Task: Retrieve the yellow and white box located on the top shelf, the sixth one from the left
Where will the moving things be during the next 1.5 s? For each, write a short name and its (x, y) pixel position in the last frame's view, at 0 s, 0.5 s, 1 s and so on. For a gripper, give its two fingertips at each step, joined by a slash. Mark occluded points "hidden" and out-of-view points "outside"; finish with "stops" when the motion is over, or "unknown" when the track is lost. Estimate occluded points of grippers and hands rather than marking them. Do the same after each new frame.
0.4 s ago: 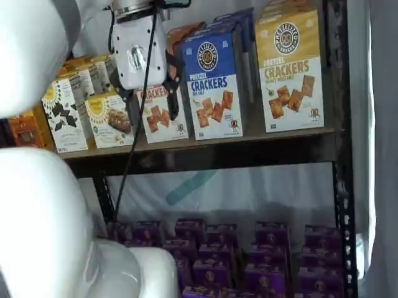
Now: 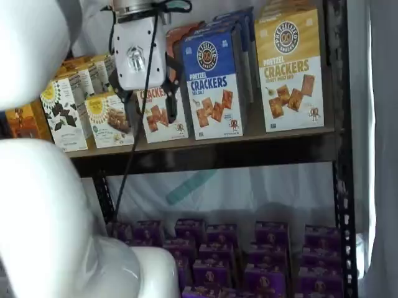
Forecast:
gripper: (135, 123)/(171, 121) (159, 120)/(194, 113) (204, 98)/(239, 88) (235, 76)/(273, 65)

